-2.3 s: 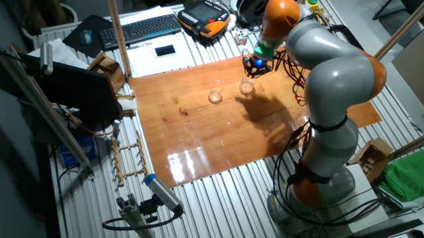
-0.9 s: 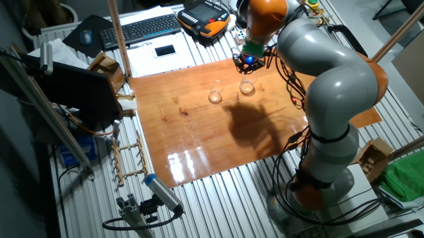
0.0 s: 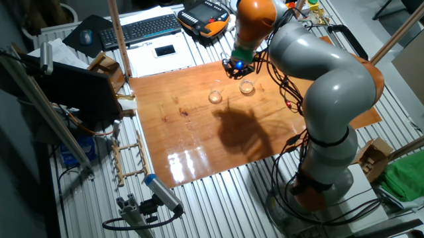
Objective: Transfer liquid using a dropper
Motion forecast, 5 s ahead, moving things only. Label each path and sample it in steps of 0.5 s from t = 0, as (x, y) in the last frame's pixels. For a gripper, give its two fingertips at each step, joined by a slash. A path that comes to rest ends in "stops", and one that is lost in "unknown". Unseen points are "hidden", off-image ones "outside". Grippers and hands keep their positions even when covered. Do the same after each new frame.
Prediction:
clear plastic dropper: (235, 76) (231, 80) (232, 80) (228, 82) (224, 84) (220, 86) (219, 88) stops
gripper: (231, 77)/(233, 78) (228, 80)/(230, 81) (228, 80)/(230, 80) (228, 80)/(230, 80) (221, 83)/(223, 83) (217, 86)/(219, 86) (215, 87)/(217, 88) stops

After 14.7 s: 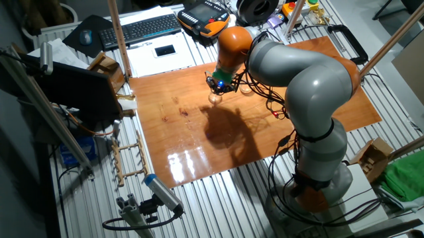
gripper: (215, 92)/(216, 92) (215, 92)/(216, 93) (215, 92)/(216, 92) (215, 92)/(216, 93) (215, 92)/(217, 93) (214, 92)/(217, 93) (213, 92)/(218, 93) (214, 91)/(219, 93) (218, 89)/(223, 91) (227, 88)/(228, 88) (231, 87)/(231, 87)

